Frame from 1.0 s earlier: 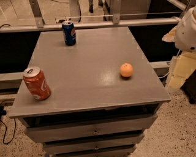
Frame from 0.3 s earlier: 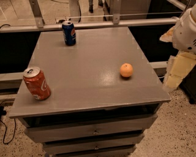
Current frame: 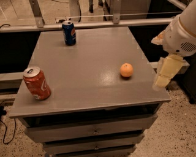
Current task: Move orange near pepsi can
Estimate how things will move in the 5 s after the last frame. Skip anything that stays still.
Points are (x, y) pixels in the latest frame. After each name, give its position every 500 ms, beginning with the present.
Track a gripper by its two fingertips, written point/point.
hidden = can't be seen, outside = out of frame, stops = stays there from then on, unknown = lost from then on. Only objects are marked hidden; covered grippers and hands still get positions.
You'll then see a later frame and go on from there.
orange: (126, 70) (126, 70) (126, 70) (126, 70) (126, 70) (127, 68) (129, 63) (127, 61) (124, 59) (112, 42) (99, 26)
robot gripper: (156, 88)/(152, 41) (144, 86)/(144, 46) (134, 84)/(138, 49) (128, 83)/(135, 53) (123, 83)/(132, 56) (123, 76)/(128, 60) (126, 69)/(130, 56) (123, 67)/(127, 54) (121, 65)/(124, 52) (109, 48)/(113, 36) (96, 32)/(100, 21)

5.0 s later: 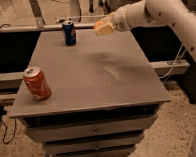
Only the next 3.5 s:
orange: (99, 26) (92, 29) (84, 32) (81, 34) (76, 37) (77, 39) stops
robot gripper: (96, 32)/(100, 21) (89, 35)/(93, 24) (81, 37)/(85, 27) (78, 39)/(82, 30) (73, 41)/(77, 32) (69, 46)/(80, 32) (68, 48)/(81, 31) (73, 48)/(87, 29)

